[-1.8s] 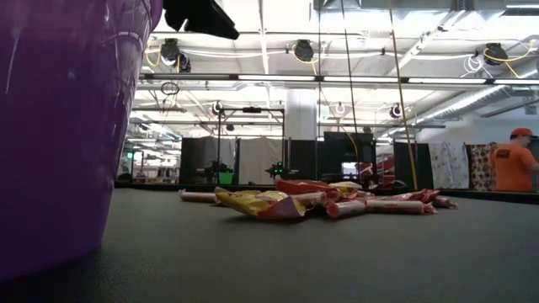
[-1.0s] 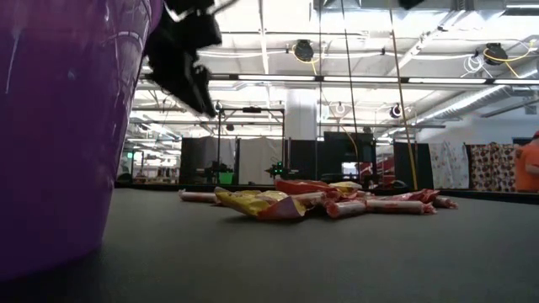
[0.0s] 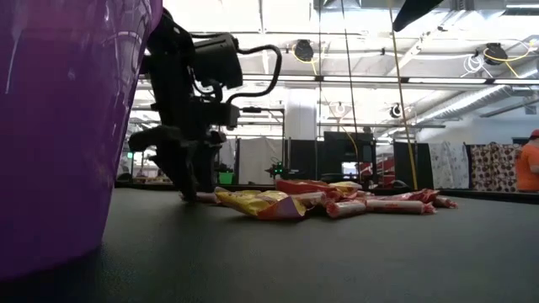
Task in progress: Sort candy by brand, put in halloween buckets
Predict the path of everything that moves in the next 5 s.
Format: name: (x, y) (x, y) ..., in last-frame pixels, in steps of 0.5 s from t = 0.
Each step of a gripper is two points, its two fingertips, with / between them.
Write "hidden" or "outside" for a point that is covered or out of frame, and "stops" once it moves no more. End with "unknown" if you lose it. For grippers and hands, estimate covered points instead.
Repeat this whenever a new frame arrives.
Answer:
Smarties candy roll: (200, 197) (199, 197) (198, 197) (205, 167) (224, 75) (231, 12) (230, 2) (232, 10) (235, 17) (231, 12) (227, 3)
left gripper: (191, 202)/(208, 195) (192, 202)/(205, 197) (193, 203)/(201, 198) (203, 171)/(210, 167) (223, 80)/(228, 77) (228, 14)/(232, 12) (228, 0)/(231, 0) (233, 10)/(233, 8) (237, 20)/(235, 15) (235, 14)/(232, 10) (231, 6)/(227, 2)
right gripper: (397, 32)/(392, 28) (397, 32)/(392, 28) (397, 32)/(392, 28) (397, 32)/(392, 28) (396, 31)/(391, 27) (394, 31)/(389, 25) (393, 40)/(388, 36) (387, 47)/(382, 43) (381, 48)/(376, 44) stops

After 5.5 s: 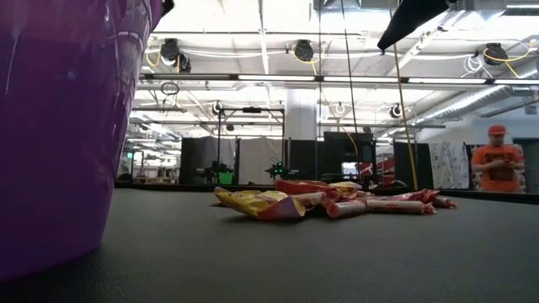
right gripper: (382, 50)/(377, 45) (382, 50)/(377, 45) (382, 50)/(377, 45) (381, 49)/(377, 45) (380, 48)/(376, 44) (378, 46)/(373, 41) (367, 38)/(363, 34) (348, 95)/(344, 92) (321, 137)/(317, 134) (302, 168)/(296, 164) (299, 190)/(291, 186)

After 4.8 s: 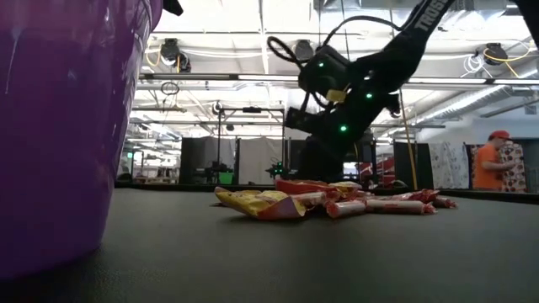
red Skittles packet: hidden hidden hidden hidden (283, 161) (287, 97) (291, 34) (294, 17) (295, 13) (297, 12) (301, 12)
left gripper: (179, 15)/(183, 12) (176, 19)/(179, 15) (174, 24)/(177, 20) (172, 28)/(175, 25) (171, 31)/(175, 28) (177, 28)/(181, 24) (182, 24)/(187, 20) (194, 24)/(199, 20) (207, 18)/(211, 14) outside outside
right gripper: (300, 189)/(291, 184) (298, 192)/(290, 188) (294, 187)/(287, 183) (290, 182)/(285, 178) (288, 166)/(284, 162) (291, 105)/(286, 102) (293, 45)/(289, 42) (299, 29)/(296, 25) (297, 14)/(293, 10) (301, 7)/(297, 4) (307, 3)/(303, 0)

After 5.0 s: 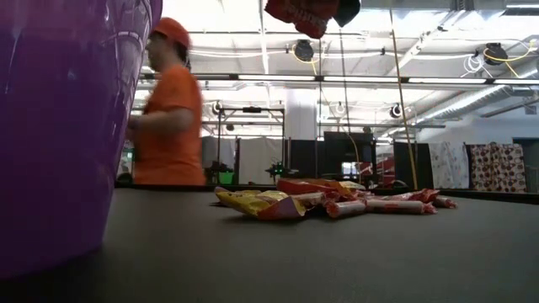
red Skittles packet: (301, 12) (297, 18) (286, 15) (273, 5) hidden hidden hidden hidden hidden hidden hidden
left gripper: outside outside outside outside outside outside outside outside outside (201, 25)/(206, 21) (198, 38)/(204, 31)
right gripper: (307, 3)/(303, 0) (308, 3)/(304, 0) (318, 23)/(314, 20) (333, 57)/(330, 53) (339, 66)/(334, 62) (344, 71)/(339, 66) (344, 71)/(339, 66) (337, 112)/(331, 107) (329, 153)/(323, 147) (323, 186)/(316, 180) (323, 185)/(318, 182)

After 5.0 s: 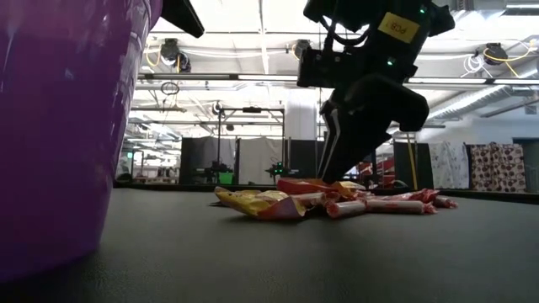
yellow candy packet: (316, 185) (321, 186) (324, 184) (321, 172) (319, 160) (319, 160) (319, 159) (318, 159) (305, 104) (281, 7) hidden
left gripper: (198, 38)/(204, 31) (204, 35)/(209, 30) (215, 40)/(220, 35) (250, 75)/(254, 68) (285, 109)/(288, 100) (284, 124)/(288, 117) (284, 139)/(289, 134) (284, 154)/(289, 151) (273, 94)/(277, 91) outside outside
right gripper: (323, 185)/(318, 182) (335, 183)/(330, 179) (344, 177)/(339, 173) (343, 154)/(338, 151) (342, 132)/(336, 130) (341, 132)/(335, 129) (340, 131)/(334, 128) (339, 130)/(333, 128) (334, 69)/(328, 66) (354, 29)/(349, 25) (353, 28)/(349, 24)

